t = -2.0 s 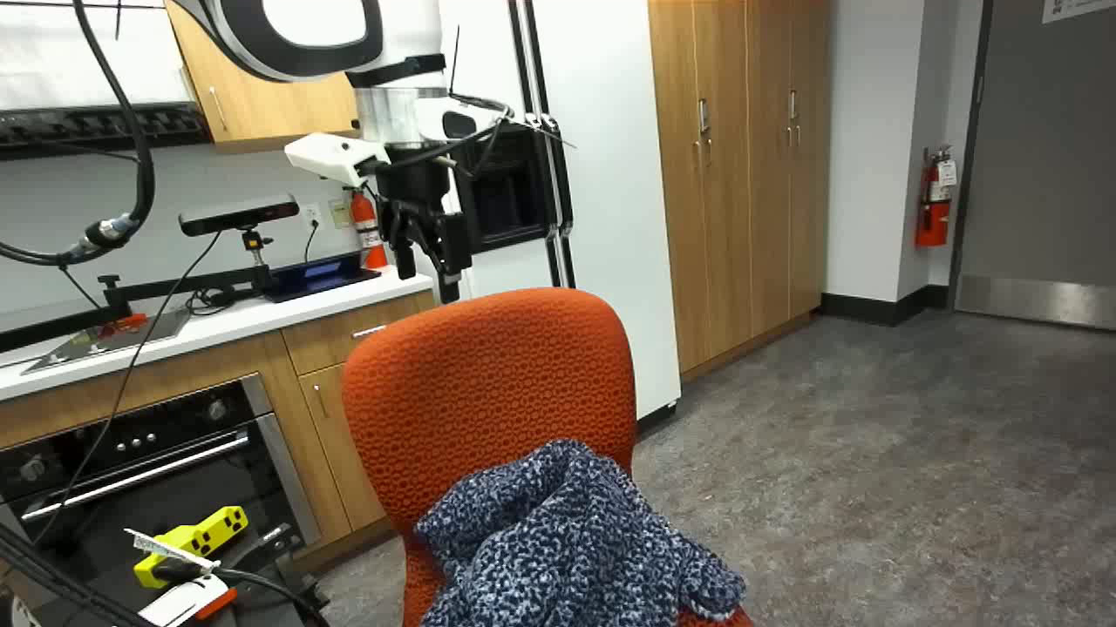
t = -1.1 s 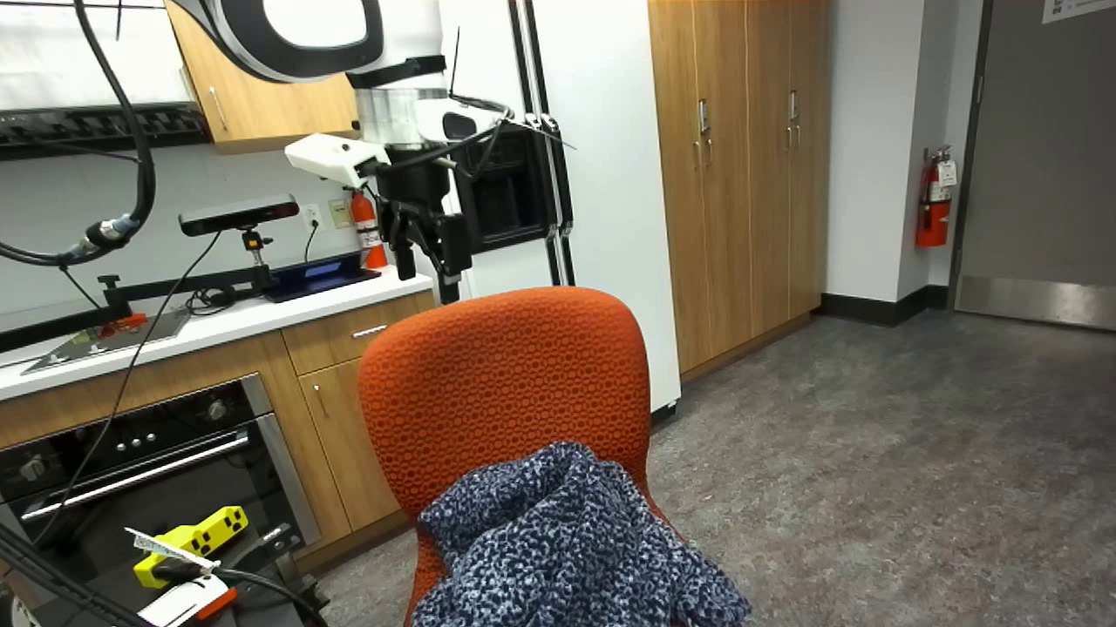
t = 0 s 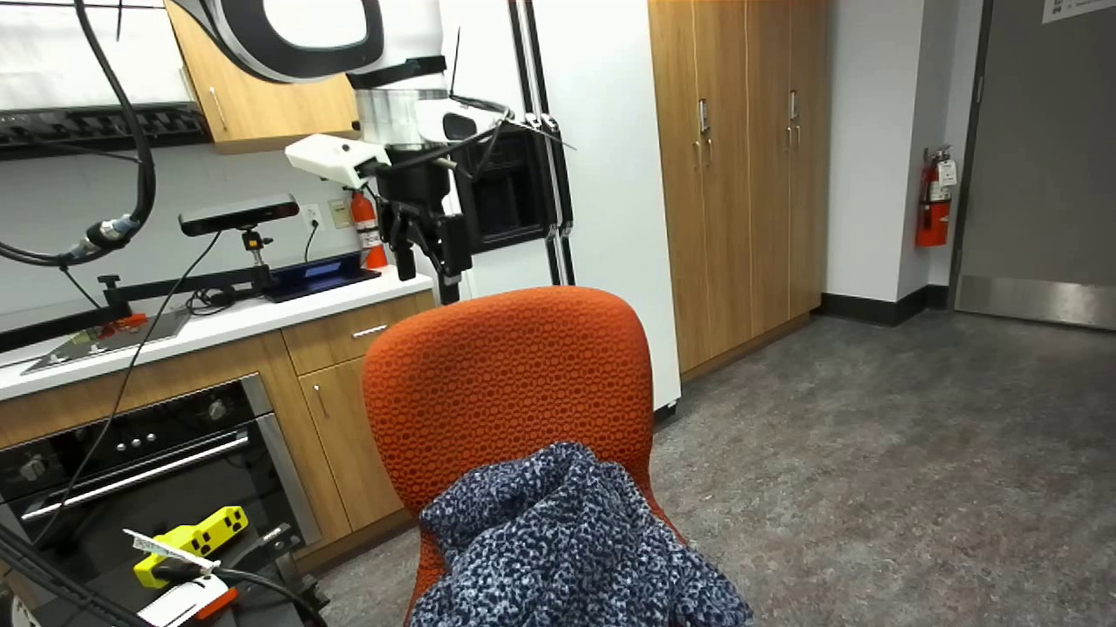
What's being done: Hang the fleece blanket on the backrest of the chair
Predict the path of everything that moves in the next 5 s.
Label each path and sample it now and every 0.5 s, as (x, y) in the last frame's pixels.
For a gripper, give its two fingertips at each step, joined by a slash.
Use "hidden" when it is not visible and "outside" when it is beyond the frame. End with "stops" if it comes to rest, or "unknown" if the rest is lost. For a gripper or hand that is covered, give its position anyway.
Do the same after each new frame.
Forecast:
gripper: (450, 302)/(411, 282) (484, 330)/(446, 307) (527, 381)/(488, 356) (534, 392)/(495, 367) (533, 392)/(494, 367) (540, 410)/(502, 382) (560, 451)/(524, 419) (573, 497)/(540, 460) (566, 519)/(538, 482) (567, 509)/(556, 494) (540, 493)/(538, 490)

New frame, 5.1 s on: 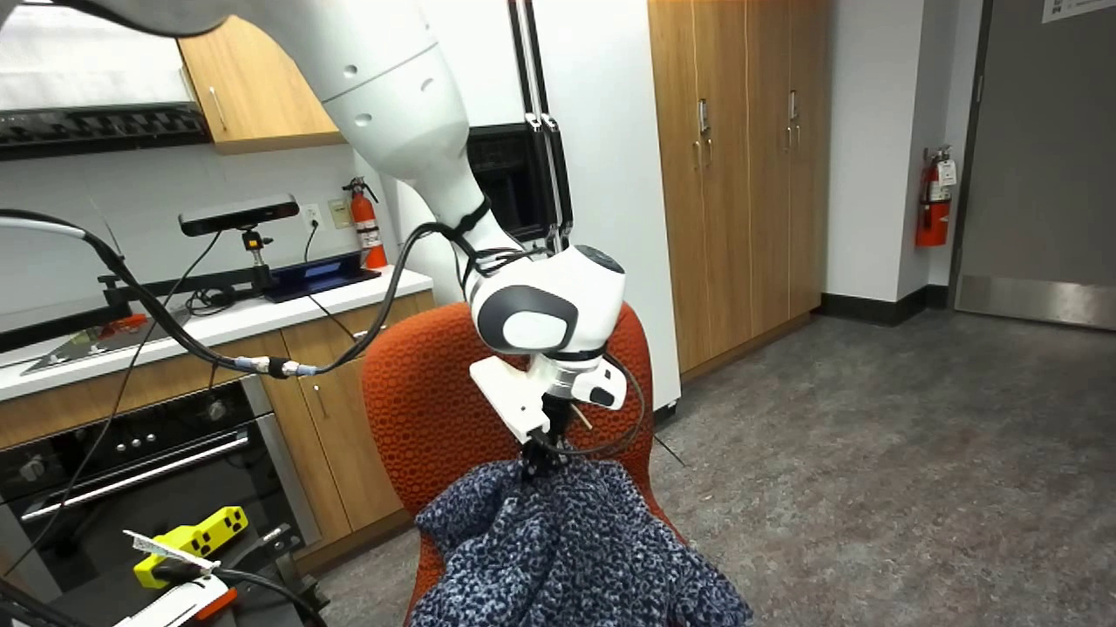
blue speckled fleece blanket: (561, 559) (539, 526) (525, 486) (516, 455) (510, 427) (507, 411) (510, 421) (514, 436) stops
gripper: (528, 483)/(525, 480) (481, 395)/(479, 393) (452, 287)/(450, 286) (440, 210)/(438, 210) (423, 184)/(420, 185) (421, 172)/(418, 173) (441, 206)/(439, 207) (480, 281)/(466, 281) (492, 288)/(457, 290) (497, 278)/(458, 284) (504, 277)/(465, 284)

